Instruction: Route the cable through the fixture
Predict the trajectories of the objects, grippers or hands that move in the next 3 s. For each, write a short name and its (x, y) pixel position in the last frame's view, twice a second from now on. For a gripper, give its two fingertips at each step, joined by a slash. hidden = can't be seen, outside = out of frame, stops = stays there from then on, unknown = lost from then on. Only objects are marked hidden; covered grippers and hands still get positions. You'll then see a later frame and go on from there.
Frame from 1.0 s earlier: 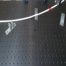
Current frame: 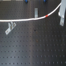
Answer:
white cable with red band: (34, 19) (34, 20) (33, 20) (33, 20) (33, 20) (33, 20) (32, 20)
robot gripper: outside (61, 9)/(62, 7) (59, 13)/(59, 11) (59, 14)/(59, 12) (58, 15)/(59, 13) (59, 16)/(59, 14) (54, 17)/(54, 15)

